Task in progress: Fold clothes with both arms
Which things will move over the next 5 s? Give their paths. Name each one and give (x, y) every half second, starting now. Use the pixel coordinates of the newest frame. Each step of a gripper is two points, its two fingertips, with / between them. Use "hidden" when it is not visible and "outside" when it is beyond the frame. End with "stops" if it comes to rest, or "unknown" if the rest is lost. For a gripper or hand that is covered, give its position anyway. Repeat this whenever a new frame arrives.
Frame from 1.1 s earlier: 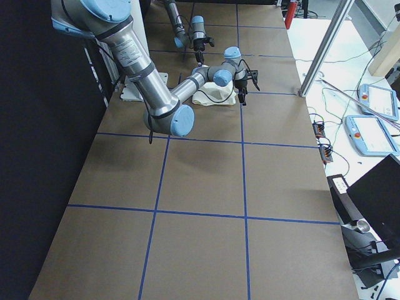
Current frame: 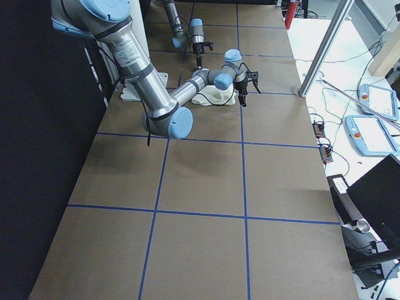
robot's left gripper: (201, 73)/(201, 73) (200, 71)/(199, 70) (200, 67)/(198, 63) (202, 70)/(201, 67) (203, 71)/(202, 69) (203, 71)/(202, 70) (206, 68)/(206, 67) (212, 49)/(210, 52) (229, 17)/(224, 24) outside outside
robot's right gripper: (246, 95)/(245, 106) (246, 94)/(245, 105) (246, 94)/(245, 105) (247, 94)/(246, 105) (247, 94)/(246, 105) (247, 94)/(246, 105) (248, 94)/(248, 106) (250, 100)/(253, 112) (247, 137)/(254, 153) (217, 183)/(221, 203) (193, 198)/(193, 220)

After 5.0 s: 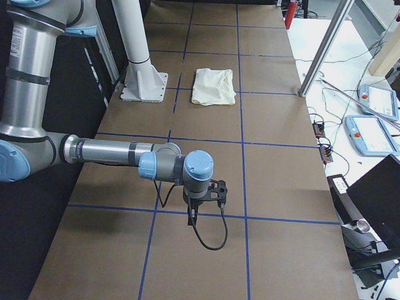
robot's right gripper: (193, 199)/(192, 221) (198, 189)/(197, 211) (202, 186)/(200, 208) (199, 189)/(197, 211) stops

